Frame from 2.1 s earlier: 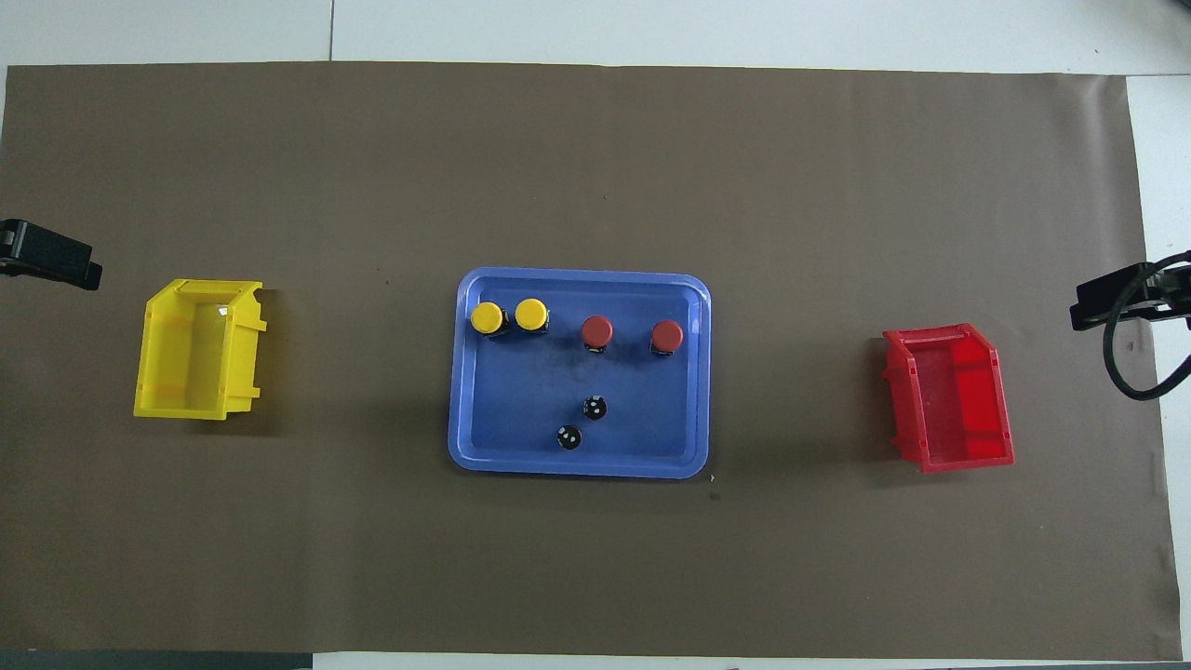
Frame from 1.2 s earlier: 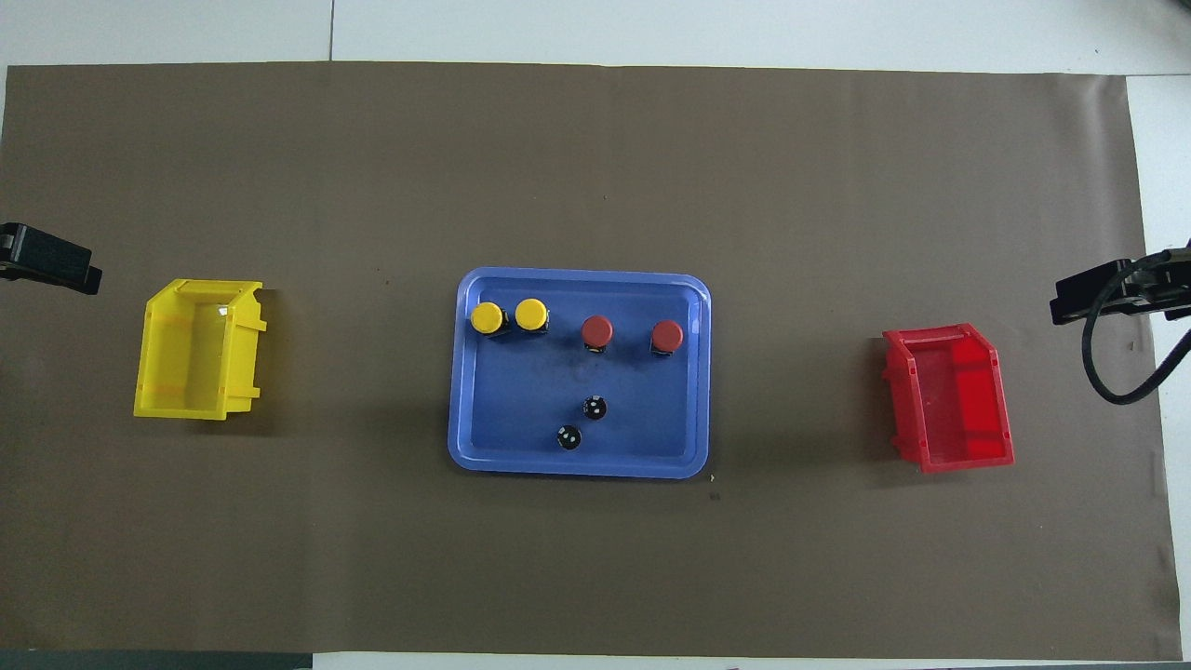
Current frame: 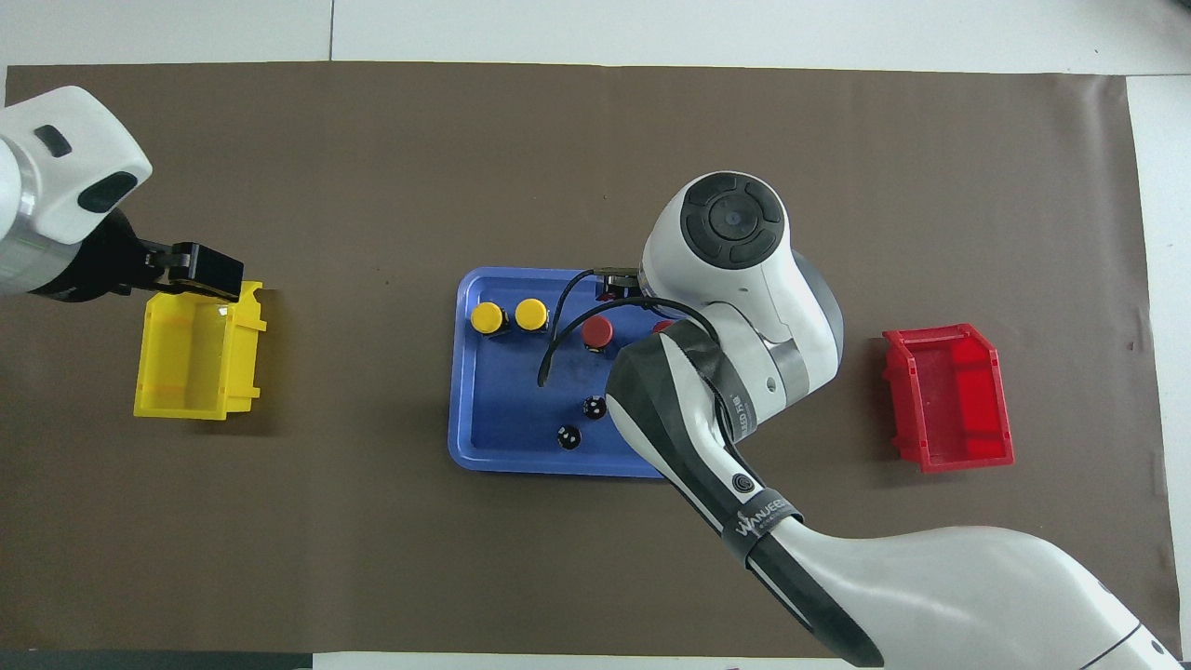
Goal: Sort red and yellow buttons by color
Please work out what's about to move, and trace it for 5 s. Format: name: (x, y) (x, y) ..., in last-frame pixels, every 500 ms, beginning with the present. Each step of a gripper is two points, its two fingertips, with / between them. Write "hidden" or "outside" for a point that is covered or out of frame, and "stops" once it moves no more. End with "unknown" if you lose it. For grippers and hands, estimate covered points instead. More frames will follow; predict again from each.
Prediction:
yellow button: (488, 318) (488, 318) (488, 318) (488, 318) (488, 318) (488, 319) (490, 320) (466, 317) (350, 309) (192, 296) (180, 315)
red button: (666, 337) (666, 337) hidden hidden hidden (956, 374) (964, 414) (964, 434) (955, 443) stops
robot's left gripper: (222, 287)/(120, 281) (357, 295)/(265, 295) (457, 294)/(379, 296) (493, 306)/(422, 309) (501, 314)/(442, 317) (504, 319)/(453, 322) (504, 321)/(474, 323) (487, 314)/(456, 318) (366, 300)/(332, 304) (179, 289)/(145, 288) (173, 320)/(142, 318)
robot's right gripper: (695, 302)/(625, 297) (701, 325)/(639, 320) (697, 334)/(648, 331) (684, 336)/(655, 334) (837, 302)/(802, 303) (1015, 380)/(981, 385) (995, 413)/(964, 419) (993, 426)/(963, 432) (982, 436)/(953, 442) (991, 437)/(944, 446) (1020, 400)/(961, 413)

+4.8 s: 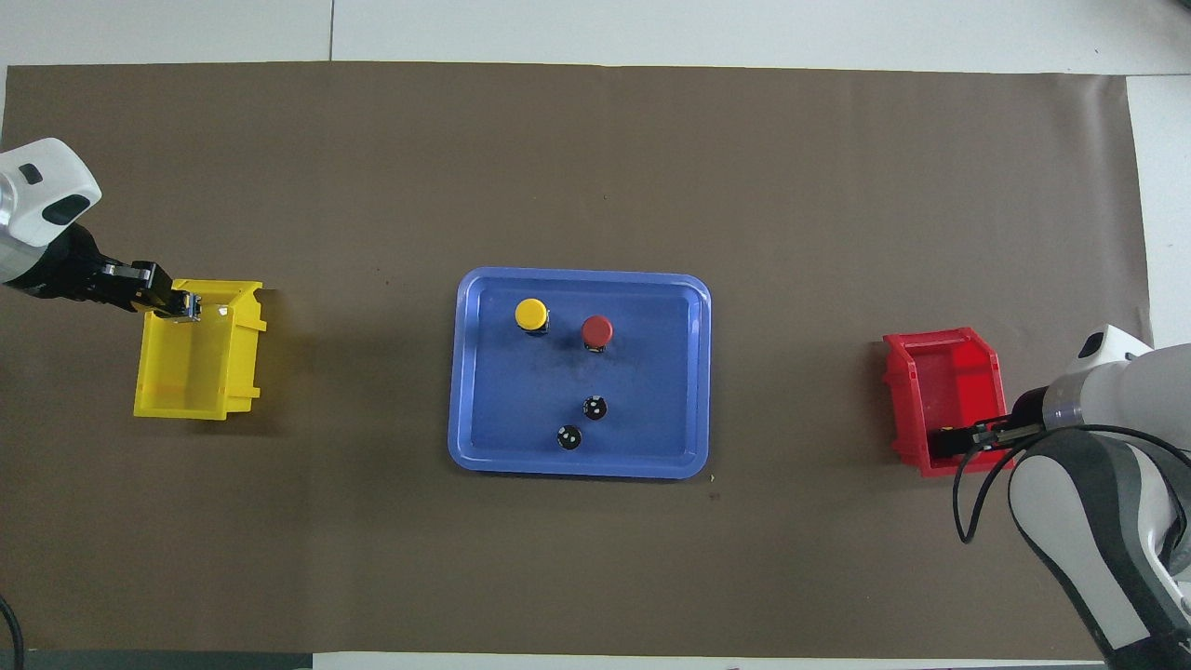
yellow button: (175, 303) (185, 327) (186, 351) (191, 357) (192, 357) (192, 357) (192, 357) hidden hidden (192, 357) (192, 357)
red button: (595, 333) (595, 333) (595, 333) (595, 333) hidden hidden hidden hidden (915, 311) (960, 347) (957, 373)
robot's left gripper: (165, 300)/(133, 299) (191, 336)/(160, 334) (178, 359)/(148, 356) (190, 361)/(161, 358) (195, 362)/(157, 358) (181, 340)/(133, 336) (289, 314)/(207, 310) (393, 289)/(312, 295) (537, 304)/(465, 315) (558, 290)/(493, 301) (552, 295)/(497, 305)
robot's right gripper: (1003, 430)/(948, 441) (960, 348)/(892, 356) (683, 277)/(623, 272) (625, 290)/(572, 283) (622, 311)/(573, 307) (623, 324)/(579, 320) (615, 326)/(586, 324) (747, 282)/(712, 282) (960, 303)/(924, 305) (994, 338)/(961, 341) (981, 364)/(949, 368)

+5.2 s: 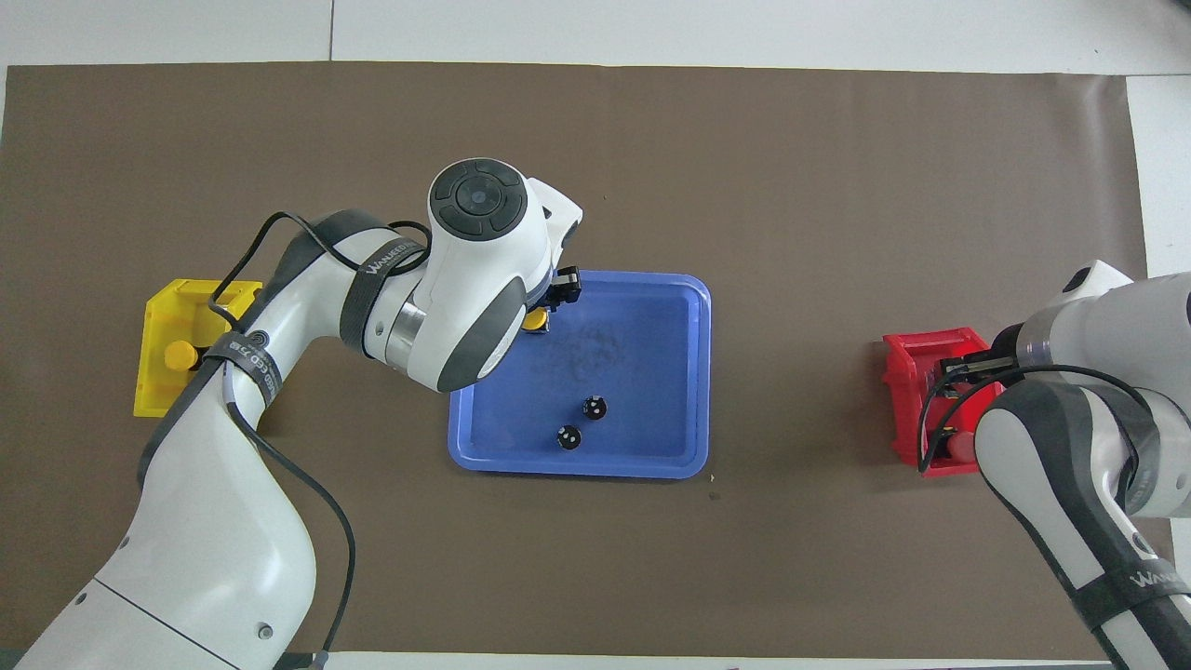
yellow button: (532, 316) (532, 316) (522, 312) (410, 286) (208, 266) (175, 271) (183, 291) (192, 306) stops
robot's left gripper: (550, 300)/(497, 310) (543, 302)/(507, 309) (541, 301)/(511, 308) (413, 269)/(379, 277) (222, 249)/(185, 252) (162, 243)/(126, 247) (182, 280)/(148, 284) (191, 289)/(158, 292) (198, 294)/(166, 298) (208, 290)/(155, 296) (203, 275)/(124, 280)
robot's right gripper: (977, 368)/(945, 372) (966, 378)/(935, 381) (974, 378)/(939, 382) (1017, 344)/(971, 351) (1108, 316)/(1026, 327) outside/(1118, 301) stops

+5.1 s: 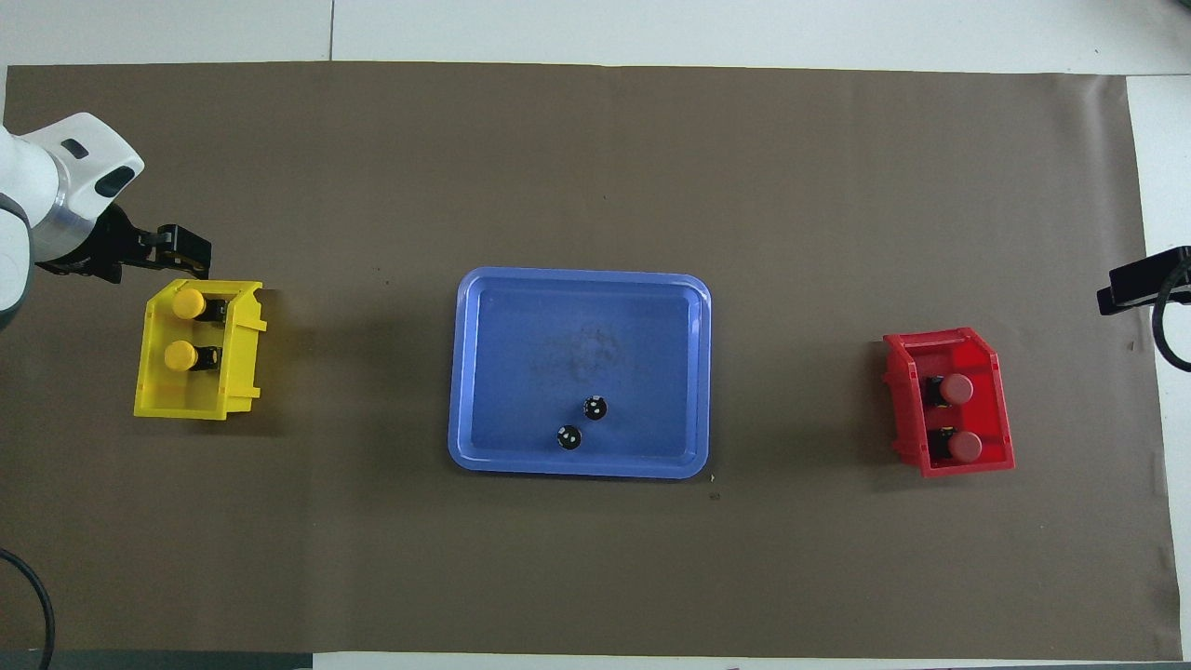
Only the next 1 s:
robot's left gripper: (198, 269)/(116, 273) (175, 275)/(78, 276) (115, 299)/(6, 300)

